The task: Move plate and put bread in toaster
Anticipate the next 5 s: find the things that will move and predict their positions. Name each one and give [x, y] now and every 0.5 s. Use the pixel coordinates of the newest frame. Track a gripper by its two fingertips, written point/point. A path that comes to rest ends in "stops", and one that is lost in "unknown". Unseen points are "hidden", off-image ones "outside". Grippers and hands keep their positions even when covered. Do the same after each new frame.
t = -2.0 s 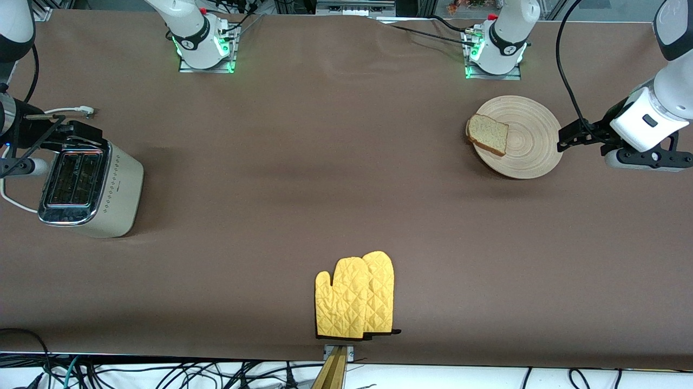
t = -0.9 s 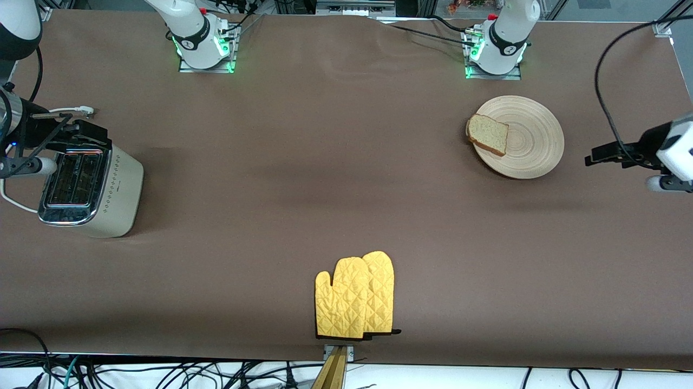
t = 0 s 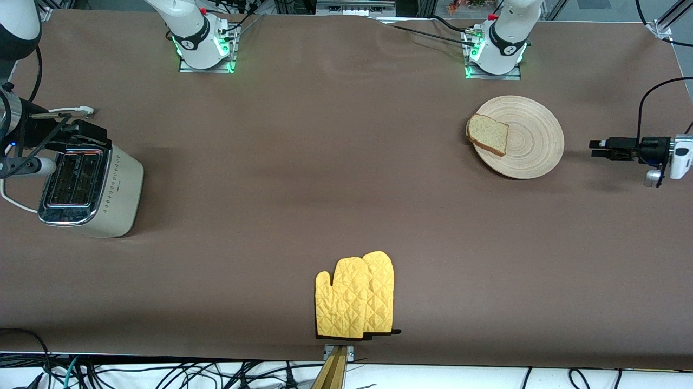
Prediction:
round wooden plate: [518, 136] [518, 136] [518, 136] [518, 137] [502, 152] [463, 178] [411, 196] [372, 196] [362, 193] stops
slice of bread: [487, 134] [487, 134] [487, 134] [488, 136] [470, 150] [431, 176] [379, 195] [342, 196] [333, 192] stops
robot's left gripper: [590, 144]/[592, 152] [568, 136]/[567, 144] [554, 137]/[554, 143] [552, 141]/[552, 142] [557, 154]/[557, 155] [514, 184]/[514, 185] [453, 200]/[453, 201] [401, 193]/[402, 194] [404, 193]/[409, 197] [478, 184]/[486, 197] [545, 167]/[574, 182]
robot's right gripper: [65, 148]/[107, 145] [65, 148]/[107, 145] [65, 148]/[107, 145] [65, 148]/[107, 145] [65, 148]/[107, 145] [65, 148]/[107, 145] [64, 148]/[106, 146] [68, 150]/[109, 148] [73, 155]/[114, 153] [123, 166]/[158, 160] [190, 190]/[216, 190]

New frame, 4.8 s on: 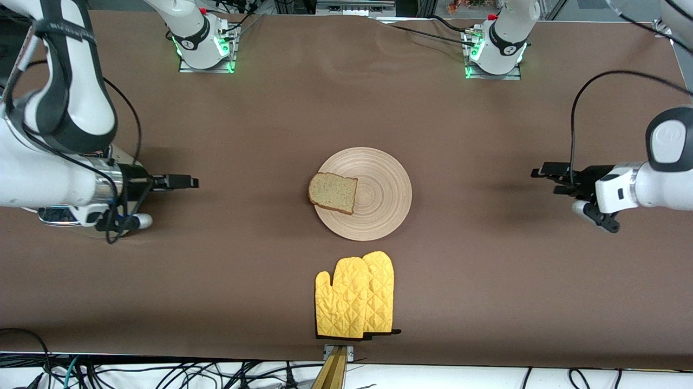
slice of bread: [334, 192] [334, 192] [334, 192] [334, 192] [334, 192] [334, 192] [332, 193] [327, 194] [262, 190] [166, 172] [99, 158]
robot's left gripper: [533, 173]/[554, 188] [566, 153]/[606, 166] [573, 151]/[618, 161] [569, 140]/[612, 144] [568, 141]/[610, 145] [563, 140]/[605, 145] [561, 138]/[604, 143] [574, 138]/[615, 141] [572, 137]/[613, 141] stops
robot's right gripper: [169, 185]/[196, 183] [234, 193]/[260, 195] [277, 193]/[304, 197] [293, 192]/[320, 196] [300, 191]/[324, 194] [312, 191]/[317, 192] [314, 191]/[317, 192] [308, 190]/[310, 190] [252, 189]/[254, 189] [137, 166]/[140, 167] [47, 143]/[51, 144]

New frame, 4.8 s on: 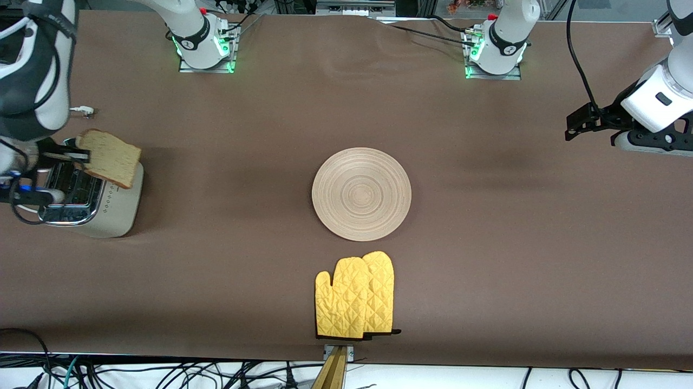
slice of bread: [109, 158] [86, 158] [63, 158] [42, 158] [38, 165] [40, 174] [47, 178] [56, 181] stops
robot's right gripper: [84, 153]/[87, 153] [15, 142]/[19, 142] [1, 151]/[4, 151] [10, 157]/[14, 157] [6, 162]/[9, 162] [3, 167]/[6, 167] [21, 176]/[24, 176] [30, 180]/[46, 182] [9, 183]/[52, 188] [48, 198]/[90, 197] [91, 196]/[132, 189]

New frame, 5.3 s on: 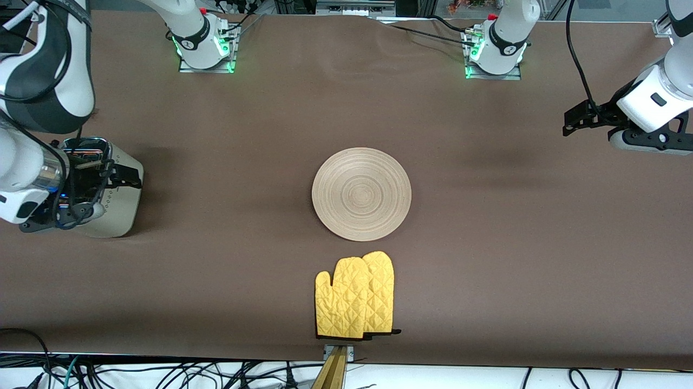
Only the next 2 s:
robot's left gripper: [566, 132]/[607, 136] [566, 132]/[607, 136] [573, 140]/[616, 143] stops
robot's right gripper: [98, 193]/[137, 184] [64, 184]/[107, 173] [46, 169]/[89, 162] [66, 155]/[107, 153] [62, 155]/[104, 153]

